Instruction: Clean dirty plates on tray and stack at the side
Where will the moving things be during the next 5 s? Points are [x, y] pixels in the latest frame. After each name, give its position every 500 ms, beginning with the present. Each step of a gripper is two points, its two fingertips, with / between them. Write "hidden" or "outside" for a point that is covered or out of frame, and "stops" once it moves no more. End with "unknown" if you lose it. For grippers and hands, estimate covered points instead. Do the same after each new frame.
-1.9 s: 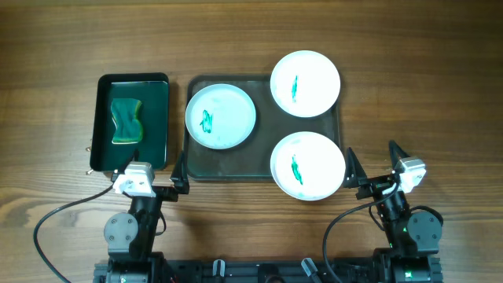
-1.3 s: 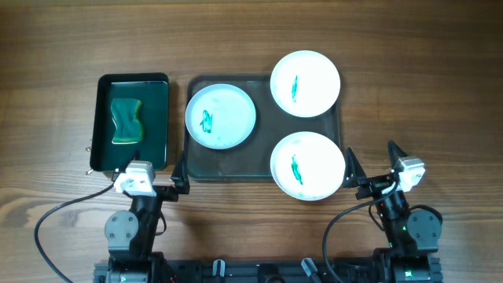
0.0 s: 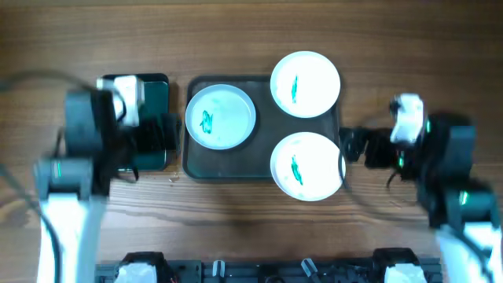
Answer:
green sponge: [127, 121] [127, 121] [127, 121] [127, 121] [127, 123] [143, 115] [177, 107] [199, 124] [218, 132] [221, 135] [210, 135]
light blue plate: [220, 116] [220, 116] [220, 116] [221, 116] [222, 116] [222, 117] [222, 120] [221, 124] [220, 126] stops
robot's left gripper: [133, 125]/[176, 123] [137, 111]/[177, 103] [87, 125]/[127, 104] [109, 113]/[141, 103] [119, 126]/[138, 120] [136, 120]/[136, 120] [203, 103]/[203, 103] [209, 123]/[209, 123] [230, 132]/[230, 132] [201, 132]/[201, 132] [231, 120]/[231, 120]
robot's right gripper: [341, 129]/[378, 128] [290, 100]/[312, 103] [251, 113]/[262, 113] [254, 115]/[255, 115] [254, 115]/[254, 115] [254, 115]/[254, 115] [256, 124]/[256, 124] [252, 126]/[252, 126] stops

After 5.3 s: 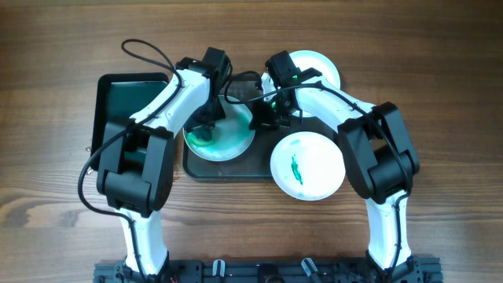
green sponge: [202, 134] [206, 135] [218, 129] [217, 111] [182, 96] [183, 96] [186, 98] [188, 99] [189, 99] [194, 100] [200, 101]
light blue plate: [219, 128] [220, 129] [220, 128] [224, 128] [239, 125] [258, 113] [271, 102] [284, 90] [370, 97] [387, 107] [382, 116]
robot's left gripper: [199, 127]/[199, 127] [228, 119]/[228, 119] [226, 135]/[226, 135] [213, 116]/[213, 116] [178, 88]/[178, 88] [183, 89]/[183, 89] [184, 89]/[184, 89] [186, 91]/[186, 91] [186, 91]/[186, 91] [187, 91]/[187, 91] [198, 93]/[198, 93]
robot's right gripper: [251, 129]/[252, 129] [252, 128]/[252, 128] [252, 129]/[252, 129] [252, 129]/[252, 129] [279, 119]/[279, 119] [285, 98]/[286, 98] [279, 91]/[279, 91] [299, 92]/[300, 92] [420, 105]/[420, 105] [412, 132]/[414, 134] [396, 132]/[406, 141]

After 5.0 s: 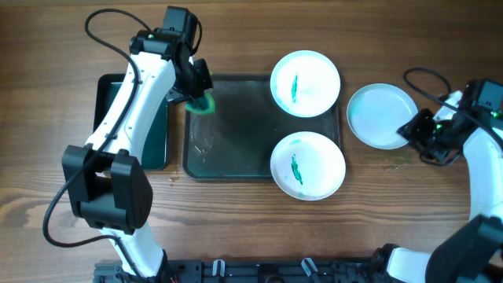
green sponge: [200, 101] [207, 104] [207, 104] [207, 104] [206, 106] [206, 108] [210, 117] [227, 139] [228, 143] [236, 143] [240, 140]
white plate: [308, 166] [308, 166] [307, 165] [261, 152] [254, 147] [247, 142] [242, 137] stops
robot's left gripper: [198, 93]/[198, 93] [205, 96]/[205, 96] [205, 96]/[205, 96] [205, 96]/[205, 96] [205, 96]/[205, 96] [205, 96]/[205, 96] [209, 109]/[210, 109] [225, 135]/[226, 135] [257, 143]/[257, 143] [222, 141]/[222, 141] [252, 130]/[252, 130]
robot's right gripper: [396, 132]/[406, 141] [342, 163]/[351, 166] [343, 165]/[343, 165] [296, 146]/[297, 146] [270, 145]/[275, 146] [282, 134]/[286, 135] [275, 140]/[275, 140] stops

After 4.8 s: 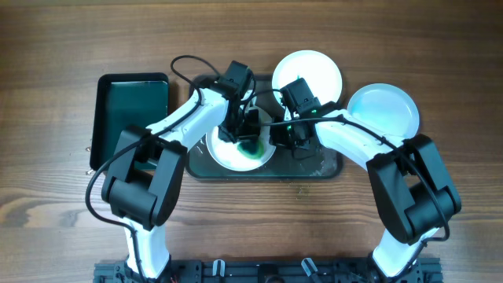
green sponge: [251, 144] [222, 134] [204, 117] [202, 113] [200, 110] stops
white plate: [241, 138] [240, 135] [239, 140] [246, 131] [253, 122] [260, 112] [319, 112] [390, 109] [382, 115] stops
white plate: [307, 83] [307, 83] [307, 83] [307, 83] [307, 83] [307, 83] [307, 83] [307, 83] [307, 83] [303, 89] [288, 105]
robot's left gripper: [253, 140]/[253, 140] [217, 129]/[217, 129] [203, 112]/[203, 112] [194, 101]/[194, 101] stops
robot's right gripper: [274, 141]/[274, 141] [273, 140]/[273, 140] [272, 143]/[272, 143] [296, 123]/[296, 123] [303, 103]/[303, 103] [295, 113]/[296, 113] [368, 108]/[368, 108] [421, 130]/[421, 131] [398, 96]/[407, 102] [321, 106]/[328, 109] [315, 120]/[316, 120]

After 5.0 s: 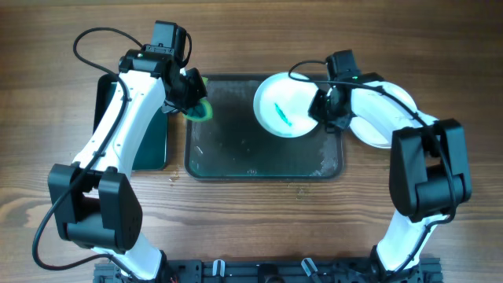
green sponge: [199, 106] [199, 106] [199, 106] [218, 115] [227, 130] [250, 134] [254, 129] [232, 129] [260, 134] [211, 123] [203, 111]
white plate: [288, 105] [272, 119] [272, 119] [255, 123] [245, 127] [246, 127] [245, 127] [243, 128] [242, 130] [240, 129] [277, 128]
robot's left gripper: [194, 101]/[195, 101] [194, 101]/[195, 101] [194, 101]/[195, 101] [208, 103]/[208, 103] [227, 125]/[227, 125] [254, 131]/[255, 131] [222, 130]/[223, 130] [229, 117]/[229, 117] [259, 138]/[259, 138] [210, 120]/[210, 120] [201, 103]/[202, 103]
robot's right gripper: [315, 120]/[316, 120] [295, 116]/[317, 117] [298, 105]/[301, 105] [286, 126]/[287, 126] [277, 131]/[277, 131] [277, 131]/[278, 131] [276, 132]/[276, 132] [276, 131]/[277, 131] [275, 133]/[275, 133] [274, 133]/[274, 133] [311, 125]/[311, 125]

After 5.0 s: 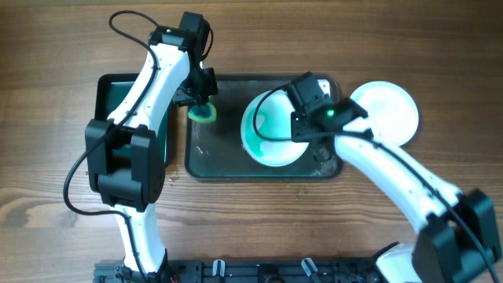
green sponge: [203, 111] [204, 111] [204, 111] [204, 111] [195, 106] [142, 108] [142, 132] stops
white plate: [277, 128] [302, 106] [277, 123] [350, 119] [385, 114] stops
robot's left gripper: [201, 103]/[202, 103] [203, 103]/[203, 103] [203, 103]/[204, 103] [204, 103]/[204, 103] [204, 102]/[204, 102] [142, 99]/[142, 99] [132, 127]/[144, 123] [102, 107]/[143, 94] stops
robot's right gripper: [311, 125]/[311, 125] [326, 104]/[327, 104] [303, 115]/[303, 115] [410, 117]/[410, 117] [410, 123]/[423, 135] [369, 102]/[386, 110] [363, 104]/[381, 111] [371, 104]/[399, 108] [377, 119]/[418, 126] [351, 127]/[395, 114] [346, 150]/[386, 141]

